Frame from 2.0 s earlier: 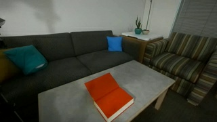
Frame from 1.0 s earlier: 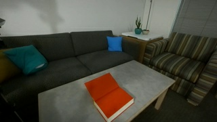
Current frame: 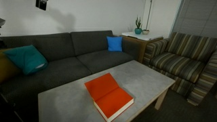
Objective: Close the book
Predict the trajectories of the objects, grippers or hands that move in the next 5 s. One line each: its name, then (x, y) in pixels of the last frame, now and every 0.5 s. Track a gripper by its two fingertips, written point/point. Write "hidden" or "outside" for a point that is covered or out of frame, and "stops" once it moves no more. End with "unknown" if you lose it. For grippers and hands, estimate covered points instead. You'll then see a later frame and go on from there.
gripper: (44, 10)/(40, 8) (46, 9)/(42, 8) (66, 24)/(60, 22) (78, 39)/(70, 36) (78, 39)/(71, 36) (80, 42)/(73, 38) (88, 48)/(80, 44) (93, 52)/(86, 48) (94, 53)/(87, 49) (94, 56)/(86, 52) (91, 64)/(84, 60)

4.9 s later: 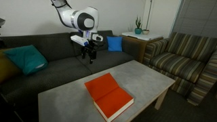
orange hardcover book: (108, 96) (108, 96) (108, 96) (108, 96) (108, 96) (108, 96) (109, 96) (113, 97) (114, 97) (116, 101) (117, 105)
gripper: (92, 63)/(84, 59) (92, 70)/(85, 65) (91, 74)/(85, 69) (88, 76)/(85, 74) (89, 79)/(89, 79) (91, 80)/(91, 80) (93, 81)/(93, 81) (101, 79)/(101, 79) (108, 77)/(108, 77) (103, 92)/(103, 92) (95, 111)/(95, 111)

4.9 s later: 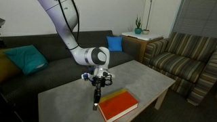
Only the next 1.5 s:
gripper: (95, 110)/(95, 110) (96, 101)/(96, 101) (97, 73)/(97, 73) (98, 61)/(95, 60)

